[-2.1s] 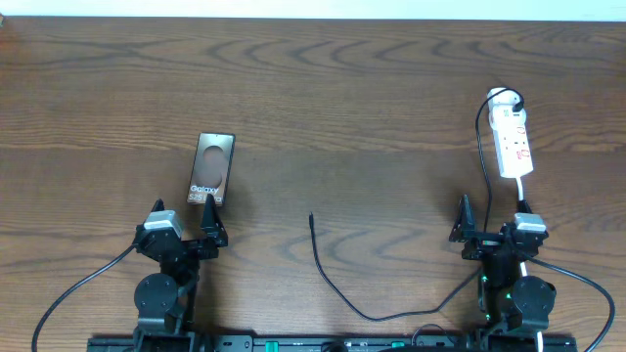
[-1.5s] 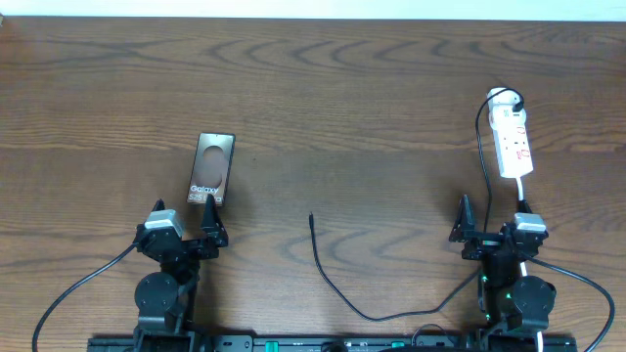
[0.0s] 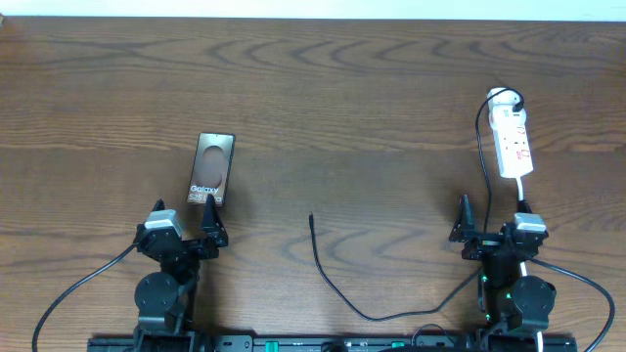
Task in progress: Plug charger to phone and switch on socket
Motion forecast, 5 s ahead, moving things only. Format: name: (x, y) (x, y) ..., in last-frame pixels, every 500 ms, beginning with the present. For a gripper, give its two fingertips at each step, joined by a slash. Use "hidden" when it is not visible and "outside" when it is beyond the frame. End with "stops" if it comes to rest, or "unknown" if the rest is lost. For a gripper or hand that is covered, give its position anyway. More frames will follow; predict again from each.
robot's left gripper: (166, 203)/(211, 198) (166, 203)/(211, 198) (166, 203)/(211, 198) (166, 203)/(211, 198) (166, 203)/(211, 198) (163, 202)/(209, 197) (139, 117)/(196, 115) (168, 109)/(216, 113) (174, 122)/(223, 127) (183, 148)/(229, 153) (187, 158)/(230, 160)

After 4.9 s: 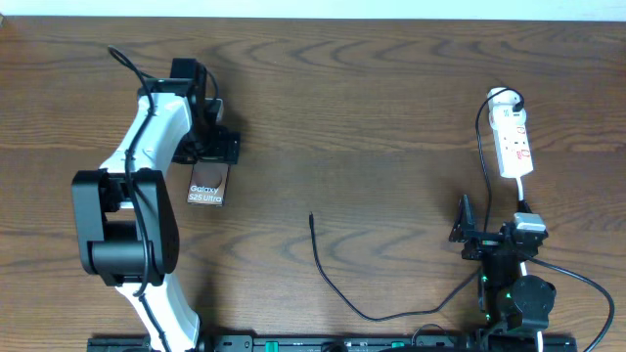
robot's left gripper: (190, 158)/(233, 161) (181, 157)/(224, 157) (185, 162)/(227, 162) (190, 160)/(232, 162) (191, 165)/(233, 167) stops

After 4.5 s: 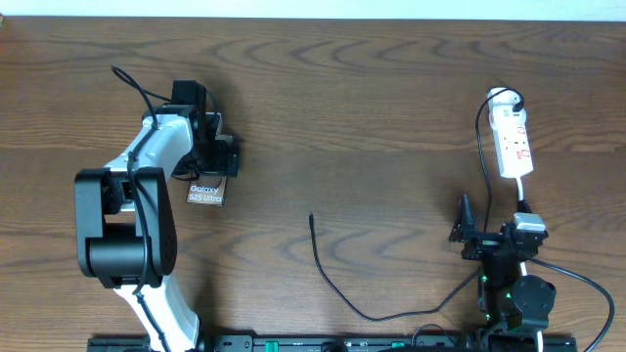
Galaxy smartphone: (211, 169) (211, 169) (210, 169) (209, 169) (208, 169) (208, 169) (208, 169) (208, 169) (213, 163) (235, 135) (258, 106)
robot's left gripper: (190, 169)/(231, 171) (190, 168)/(231, 170) (192, 167)/(229, 169) (193, 167)/(229, 169) (194, 168)/(228, 169) (195, 168)/(227, 169) (195, 167)/(226, 169) (195, 167)/(226, 169) (195, 167)/(226, 169) (180, 136)/(215, 138) (233, 117)/(257, 102)

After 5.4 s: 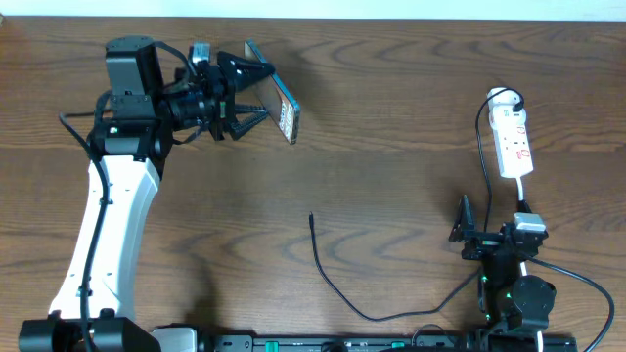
Galaxy smartphone: (272, 92) (256, 92) (253, 92) (254, 93) (252, 101) (245, 121) (236, 145) (239, 152) (252, 152) (277, 149) (285, 150)
robot's left gripper: (269, 104)/(273, 70) (258, 108)/(252, 66) (255, 107)/(248, 65) (256, 108)/(248, 65) (256, 108)/(249, 65) (245, 139)/(244, 99) (229, 159)/(232, 121) (229, 166)/(233, 129) (241, 166)/(245, 131) (269, 162)/(275, 126) (276, 163)/(282, 127)
robot's right gripper: (465, 198)/(518, 202) (465, 198)/(518, 202) (465, 198)/(518, 202) (465, 198)/(518, 202) (465, 198)/(518, 202) (462, 189)/(513, 192) (415, 116)/(442, 117) (348, 122)/(358, 126) (312, 150)/(317, 145) (284, 160)/(295, 154) (285, 157)/(290, 155)

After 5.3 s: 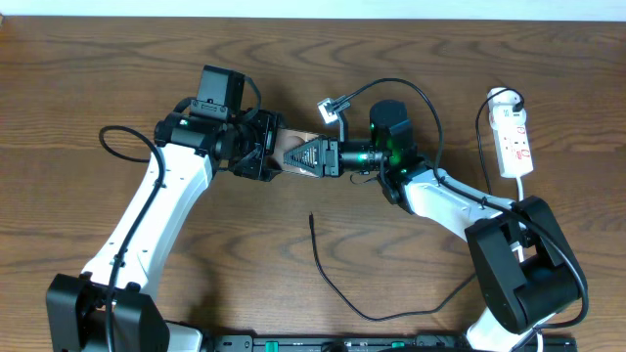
Galaxy smartphone: (288, 151) (289, 152) (289, 152) (290, 152) (304, 139) (325, 124) (346, 111) (321, 101) (294, 106) (280, 113) (276, 116)
robot's left gripper: (279, 165)/(286, 129) (280, 165)/(286, 129) (280, 165)/(287, 129) (279, 165)/(286, 129) (283, 170)/(293, 126) (279, 151)/(292, 107) (253, 109)/(270, 75) (265, 122)/(270, 91) (268, 118)/(267, 84) (267, 116)/(263, 81) (266, 115)/(263, 80)
robot's right gripper: (285, 157)/(290, 155) (287, 157)/(289, 156) (289, 157)/(290, 157) (288, 157)/(289, 157) (293, 155)/(293, 155) (339, 126)/(339, 126) (351, 111)/(351, 112) (330, 102)/(329, 103) (298, 112)/(298, 113) (284, 119)/(284, 119) (281, 125)/(281, 126)

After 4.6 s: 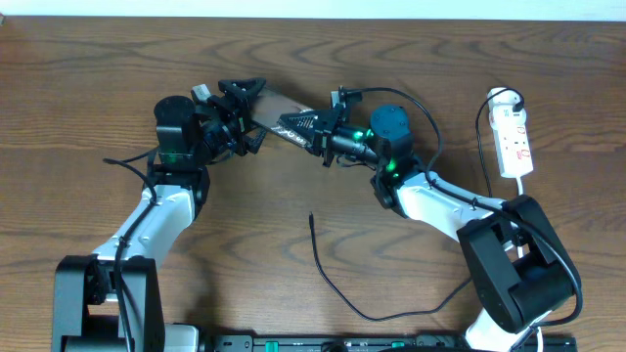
Galaxy smartphone: (277, 114) (276, 116) (274, 119) (272, 122) (271, 122) (271, 122) (253, 116) (205, 117) (181, 137) (187, 143) (187, 143)
robot's left gripper: (267, 116)/(263, 80) (266, 115)/(263, 80) (264, 111)/(262, 85) (262, 107)/(262, 98) (261, 103)/(261, 101) (260, 103)/(260, 102) (256, 102)/(256, 100) (165, 95)/(164, 94) (177, 107)/(177, 106) (185, 111)/(185, 111) (185, 111)/(185, 111)
robot's right gripper: (281, 121)/(281, 121) (281, 125)/(281, 126) (281, 125)/(281, 126) (276, 128)/(276, 129) (273, 128)/(273, 129) (271, 124)/(272, 134) (268, 111)/(271, 148) (289, 101)/(293, 131) (305, 93)/(315, 108) (316, 130)/(354, 141) (302, 181)/(348, 184)

